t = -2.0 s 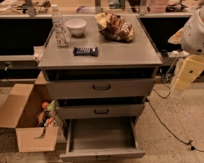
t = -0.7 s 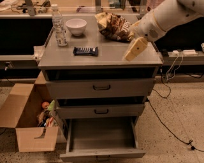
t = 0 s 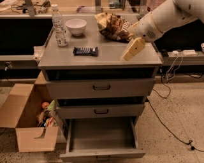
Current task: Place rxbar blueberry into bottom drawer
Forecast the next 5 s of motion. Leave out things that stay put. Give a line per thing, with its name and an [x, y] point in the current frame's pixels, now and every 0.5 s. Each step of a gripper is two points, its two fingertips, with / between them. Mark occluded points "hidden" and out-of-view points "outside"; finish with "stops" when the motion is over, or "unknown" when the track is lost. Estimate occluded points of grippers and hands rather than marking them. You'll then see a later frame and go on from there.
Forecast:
dark blue RXBAR blueberry bar: [85, 52] [85, 52] [85, 52] [85, 52] [85, 52] [85, 52] [85, 52] [85, 50] [86, 43] [88, 35] [87, 35]
robot gripper with yellow fingers: [123, 60]/[127, 30] [112, 59]/[118, 32] [101, 57]/[108, 35] [95, 59]/[102, 37] [89, 60]/[96, 38] [85, 60]/[92, 39] [80, 60]/[87, 42] [79, 55]/[84, 43] [81, 45]/[84, 37] [82, 39]/[85, 29] [81, 39]/[84, 28]

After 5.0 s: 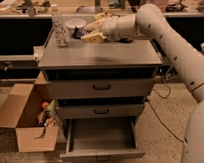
dark blue RXBAR blueberry bar: [87, 35] [88, 47] [98, 68] [106, 85] [110, 94] [121, 116] [130, 138] [128, 139] [123, 141] [119, 142] [117, 141]
robot gripper with yellow fingers: [81, 39]/[84, 28] [82, 52]/[83, 40] [92, 74]/[91, 61] [101, 92]/[99, 79] [104, 100]/[103, 87] [115, 121]/[115, 109] [124, 142]/[125, 131] [122, 143]/[123, 132] [119, 145]/[121, 135] [115, 145]/[117, 137] [113, 143]/[115, 137]

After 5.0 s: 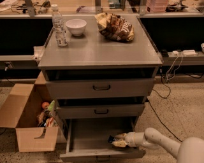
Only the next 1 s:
dark blue RXBAR blueberry bar: [117, 141] [117, 137] [116, 133]
robot gripper with yellow fingers: [113, 143]/[115, 137] [113, 139]/[115, 133] [113, 135]/[115, 129]

